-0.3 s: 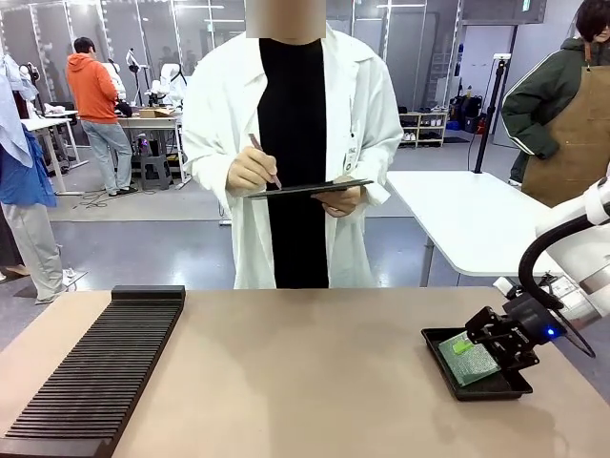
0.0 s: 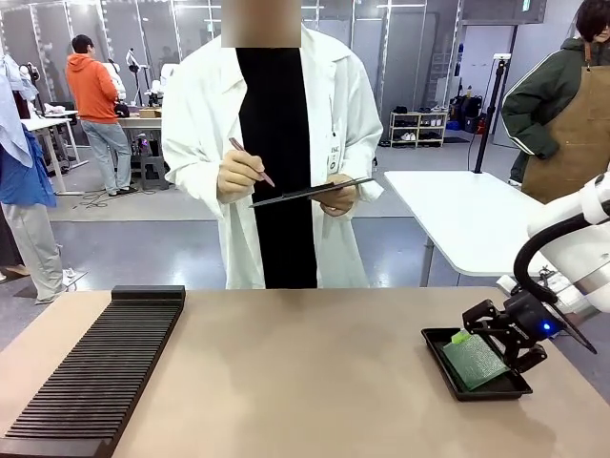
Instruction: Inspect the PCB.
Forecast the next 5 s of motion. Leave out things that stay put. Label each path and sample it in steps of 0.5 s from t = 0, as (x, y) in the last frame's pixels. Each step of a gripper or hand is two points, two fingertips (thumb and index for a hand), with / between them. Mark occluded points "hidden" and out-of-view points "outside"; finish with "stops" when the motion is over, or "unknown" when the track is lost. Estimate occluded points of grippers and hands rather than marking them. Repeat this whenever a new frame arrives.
black clipboard with paper: (313, 192) (301, 196) (289, 199) (282, 203) (292, 204) (303, 205) (307, 206) (291, 207) (280, 208) stops
pink pen: (252, 162) (258, 173) (264, 185) (272, 194) (286, 197) (300, 199) (307, 202) (289, 203) (278, 204) stops
hand on the left: (259, 163)/(263, 172) (263, 172)/(270, 180) (266, 181)/(277, 187) (269, 189)/(282, 195) (271, 191)/(283, 202) (272, 194)/(284, 210) (270, 196)/(280, 216) (252, 196)/(264, 217) (241, 197)/(252, 219) stops
hand on the right: (327, 181)/(309, 197) (321, 186)/(308, 199) (315, 190)/(308, 202) (313, 194)/(310, 205) (323, 195)/(321, 210) (334, 197)/(332, 214) (338, 198)/(337, 218) (319, 198)/(319, 218) (309, 199)/(309, 219) stops
robot's right gripper: (484, 372)/(456, 345) (489, 366)/(451, 338) (505, 357)/(461, 333) (505, 357)/(461, 333) (505, 357)/(461, 333) (504, 356)/(460, 331) (553, 288)/(504, 234) outside outside stops

